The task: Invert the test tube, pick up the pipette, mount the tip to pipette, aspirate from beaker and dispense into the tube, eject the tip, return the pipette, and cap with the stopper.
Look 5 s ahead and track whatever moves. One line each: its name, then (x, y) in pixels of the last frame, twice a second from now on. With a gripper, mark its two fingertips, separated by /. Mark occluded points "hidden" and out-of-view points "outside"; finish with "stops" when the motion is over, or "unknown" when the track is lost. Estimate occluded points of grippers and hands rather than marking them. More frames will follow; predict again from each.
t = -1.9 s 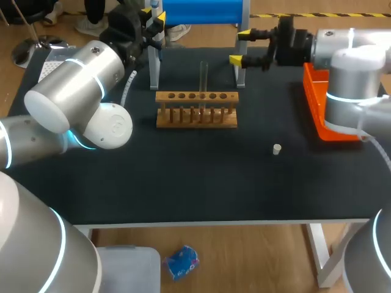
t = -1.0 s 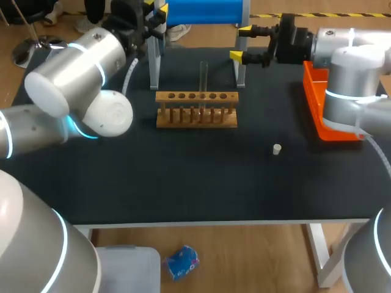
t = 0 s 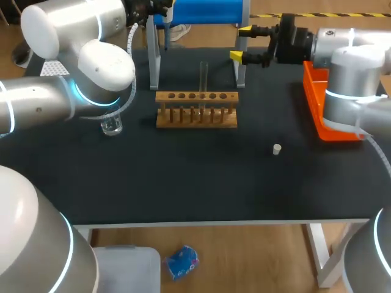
white pipette with blue end: (167, 9) (168, 9) (168, 9) (168, 10) (167, 11) (165, 11) (164, 12) (165, 14) (165, 16) (166, 20) (166, 22)
robot's left gripper: outside outside outside (166, 2)/(173, 3) (164, 6)/(171, 7) (162, 9)/(169, 10) (161, 12)/(168, 13) (162, 16)/(169, 16) (153, 9)/(179, 11) outside outside/(169, 11)

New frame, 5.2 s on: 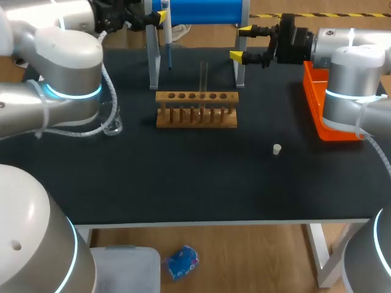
robot's left gripper: outside/(164, 12) (150, 10)/(165, 30) (154, 46)/(162, 67) stops
robot's right gripper: (228, 53)/(235, 33) (228, 53)/(235, 33) (228, 53)/(235, 33) (228, 53)/(235, 33) (243, 52)/(252, 32) (272, 99)/(277, 78) (284, 99)/(288, 78) (288, 127)/(292, 106) (276, 148)/(280, 127) (272, 157)/(276, 136) (273, 151)/(276, 141)

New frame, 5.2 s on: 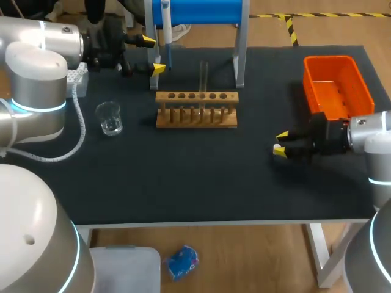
small white stopper: (277, 150) (277, 150) (276, 149) (276, 147) (273, 124) (269, 89) (269, 88) (236, 60) (211, 56) (202, 57) (203, 58)
robot's right gripper: (273, 150)/(275, 140) (271, 151)/(273, 142) (271, 149)/(272, 145) (272, 147)/(272, 143) (268, 128)/(269, 123) (264, 88)/(265, 83) (263, 87)/(264, 82) (231, 59)/(231, 54) (203, 52)/(204, 47) (195, 58)/(196, 54) (198, 57)/(198, 53)

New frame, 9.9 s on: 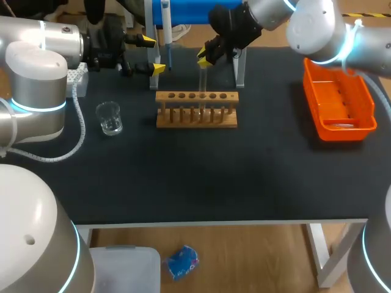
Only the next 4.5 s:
robot's right gripper: (198, 65)/(198, 61) (196, 64)/(196, 50) (201, 61)/(201, 40) (201, 56)/(201, 51) (198, 53)/(198, 53) (199, 59)/(199, 58) (199, 55)/(199, 55) (199, 56)/(199, 56) (198, 59)/(198, 59) (200, 54)/(200, 54)

